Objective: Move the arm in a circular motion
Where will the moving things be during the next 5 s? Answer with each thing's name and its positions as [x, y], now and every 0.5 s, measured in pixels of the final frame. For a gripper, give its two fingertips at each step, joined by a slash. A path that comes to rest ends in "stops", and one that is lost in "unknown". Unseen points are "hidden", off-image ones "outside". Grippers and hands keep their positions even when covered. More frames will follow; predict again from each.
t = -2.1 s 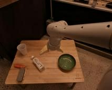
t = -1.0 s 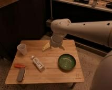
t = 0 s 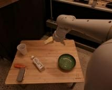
robot's right gripper: [61, 46]/[45, 47] [67, 40]/[54, 39] [77, 44]/[64, 40] [80, 53]/[66, 48] [77, 58]/[62, 54] [73, 57]/[57, 56] [64, 57]/[47, 58] [62, 55]/[45, 57] [60, 53]/[43, 55] [57, 50]/[41, 52] [58, 48]/[42, 50]

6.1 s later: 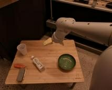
robot's right gripper: [60, 46]/[44, 47] [60, 44]/[45, 46] [60, 44]/[45, 46] [67, 43]/[53, 42] [81, 45]/[67, 42] [82, 53]/[68, 49] [84, 68]/[67, 62] [78, 71]/[59, 66] [70, 70]/[51, 69] [62, 67]/[42, 68] [56, 65]/[36, 68]

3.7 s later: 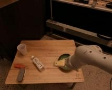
robot's right gripper: [73, 69]/[55, 67] [67, 69]/[48, 69] [58, 67]/[38, 69] [54, 63]/[34, 66] [52, 60]/[33, 63] [50, 59]/[31, 63] [47, 56]/[29, 59] [49, 53]/[31, 56] [47, 54]/[29, 57] [48, 50]/[31, 53] [50, 48]/[34, 50]

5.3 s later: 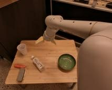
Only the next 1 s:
robot's right gripper: [52, 45]/[37, 46] [55, 43]/[40, 44] [56, 44]/[42, 45]

